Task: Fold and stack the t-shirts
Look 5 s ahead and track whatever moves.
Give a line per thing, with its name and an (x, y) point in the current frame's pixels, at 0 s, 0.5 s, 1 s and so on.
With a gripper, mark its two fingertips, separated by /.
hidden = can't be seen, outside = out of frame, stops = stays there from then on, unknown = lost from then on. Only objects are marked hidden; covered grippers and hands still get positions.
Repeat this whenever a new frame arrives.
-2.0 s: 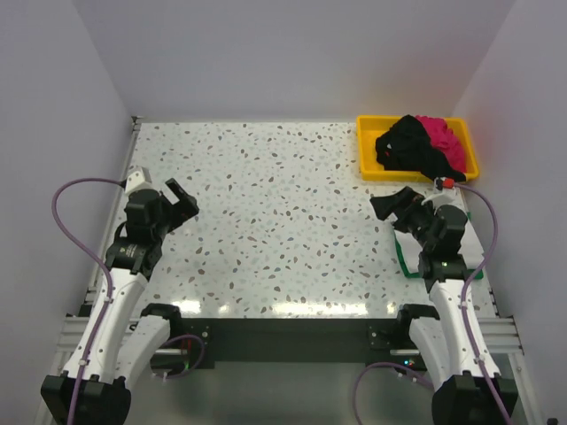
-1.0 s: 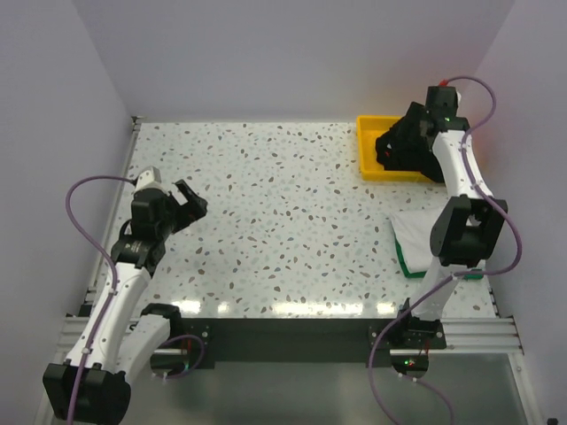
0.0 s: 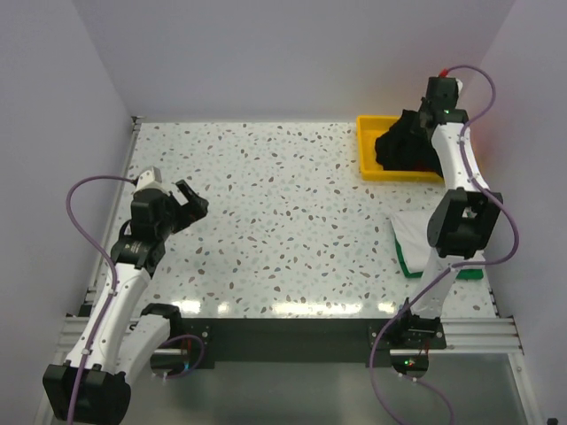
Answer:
black t-shirt: (412, 147) (415, 85) (287, 129) (256, 182) (276, 204) (282, 209) (281, 209) (273, 211) (276, 207) (282, 188) (275, 143)
robot's left gripper: (179, 215)/(206, 201) (177, 215)/(203, 201) (176, 215)/(203, 201) (161, 223)/(186, 203) (175, 240)/(201, 222) (185, 242)/(210, 225) (195, 235)/(212, 223) (205, 218)/(206, 218) (166, 159)/(167, 159) (176, 127)/(177, 126) (125, 103)/(126, 102)
robot's right gripper: (422, 130)/(422, 130) (444, 33)/(445, 33) (303, 68)/(303, 68) (302, 123)/(304, 123) (341, 203)/(369, 210) (316, 231)/(343, 226) (303, 252)/(326, 243) (324, 229)/(324, 229) (376, 166)/(377, 166) (363, 120)/(364, 120) (386, 77)/(386, 77)

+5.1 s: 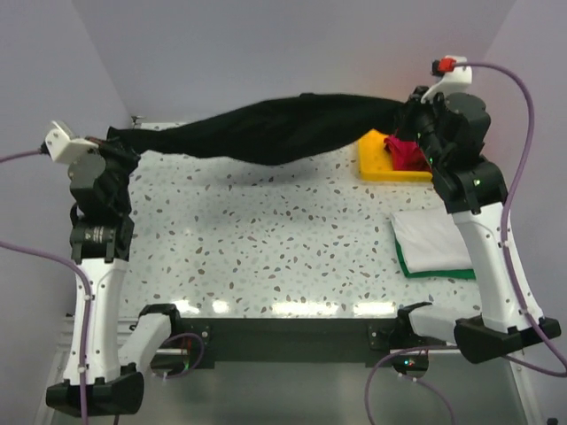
black t-shirt: (273, 130) (272, 205) (277, 206) (285, 207) (271, 254) stops
robot's left gripper: (124, 138)/(124, 137) (163, 184)/(164, 183) (133, 166)/(134, 165) (88, 159)/(88, 158) (182, 220)/(182, 219) (184, 213)/(184, 212) stops
robot's right gripper: (394, 108)/(394, 108) (366, 157)/(366, 157) (404, 137)/(404, 138) (475, 137)/(476, 137) (364, 189)/(389, 193) (295, 230)/(322, 217) (281, 324)/(292, 305) (286, 318)/(287, 316) (286, 306)/(286, 306) (291, 304)/(291, 303) (281, 309)/(285, 304)

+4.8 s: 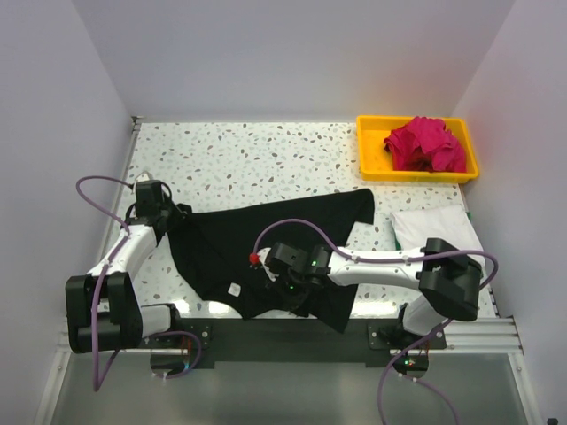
black t-shirt: (270, 255) (271, 255) (271, 255) (272, 254) (273, 256) (270, 257) (247, 221) (265, 188) (261, 242) (243, 230) (260, 224)
robot's left gripper: (180, 215)/(181, 215) (180, 215)/(180, 215) (180, 215)/(180, 215) (180, 215)/(180, 215) (179, 215)/(180, 215) (179, 215)/(180, 215) (161, 171)/(161, 170) (71, 96)/(72, 95) outside (161, 93)/(162, 93) (222, 141)/(223, 141)
robot's right gripper: (284, 308)/(286, 305) (282, 309)/(285, 305) (281, 310)/(285, 305) (284, 305)/(285, 304) (299, 286)/(300, 286) (314, 242)/(315, 241) (340, 172)/(341, 171) (410, 128)/(411, 127) (446, 153)/(446, 152) (364, 128)/(364, 128) (334, 145)/(334, 145)

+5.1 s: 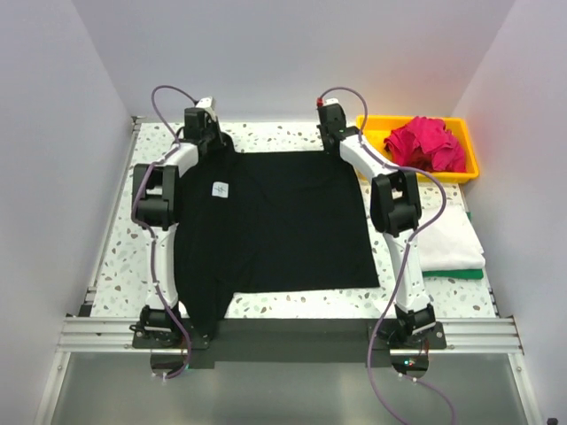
black t-shirt: (262, 223) (262, 217) (262, 217) (260, 213) (255, 204) (253, 198) (253, 194) stops
robot's left gripper: (224, 139)/(224, 139) (205, 125)/(229, 122) (186, 133)/(214, 125) (201, 162)/(226, 156) (195, 149)/(219, 142) (193, 141)/(215, 132) (180, 137)/(205, 127) (181, 257)/(207, 240) (182, 274)/(205, 253) (170, 268)/(191, 245) (188, 264)/(210, 243)
robot's right gripper: (336, 145)/(336, 144) (328, 129)/(355, 124) (313, 138)/(341, 137) (304, 159)/(329, 158) (304, 152)/(328, 150) (306, 144)/(330, 142) (303, 137)/(329, 132) (276, 230)/(302, 219) (294, 239)/(320, 236) (302, 231)/(329, 230) (302, 231)/(329, 230)

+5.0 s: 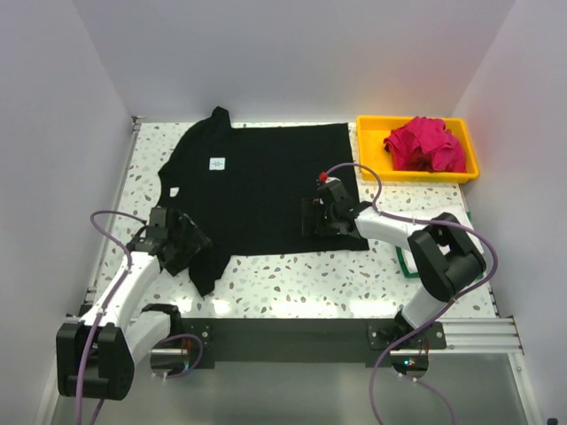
robot's left gripper: (187, 264)/(209, 243) (193, 267)/(215, 246) (188, 244)/(211, 223) (191, 265)/(216, 246) (179, 258)/(202, 238) (169, 253)/(194, 233) (199, 269)/(226, 253) (200, 292)/(226, 275) (199, 285)/(208, 277) (201, 278)/(202, 277) (197, 272)/(198, 271)
robot's right gripper: (302, 231)/(329, 230) (303, 230)/(330, 229) (304, 229)/(332, 228) (307, 227)/(334, 227) (310, 225)/(337, 225) (311, 234)/(338, 232) (325, 240)/(354, 243) (331, 247)/(360, 251) (341, 245)/(370, 251) (349, 246)/(378, 253) (353, 239)/(379, 248)

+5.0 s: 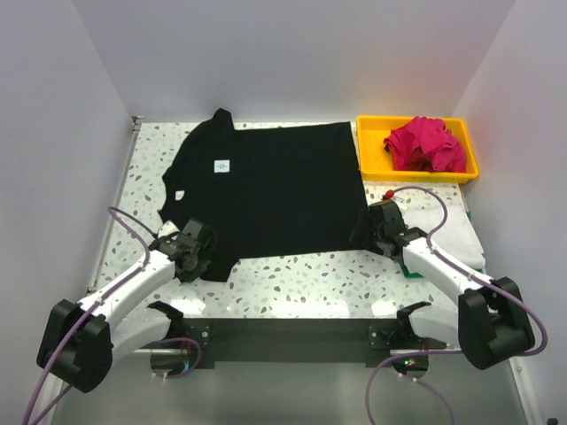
black t-shirt: (259, 194) (260, 194) (264, 198) (269, 206) (271, 208) (271, 202) (272, 194) (272, 191) stops
robot's left gripper: (198, 272)/(198, 272) (197, 271)/(197, 271) (196, 271)/(197, 270) (192, 272)/(193, 272) (193, 262)/(194, 262) (199, 236)/(200, 236) (200, 215)/(201, 215) (205, 198)/(206, 197) (208, 194)/(208, 194) (195, 197)/(219, 180) (200, 219)/(225, 204)
robot's right gripper: (353, 239)/(379, 248) (358, 239)/(374, 246) (369, 248)/(369, 248) (367, 272)/(367, 272) (367, 271)/(367, 271) (366, 251)/(366, 251) (364, 227)/(364, 227) (362, 213)/(362, 213) (362, 207)/(363, 207) (350, 199)/(378, 208) (330, 212)/(356, 218)

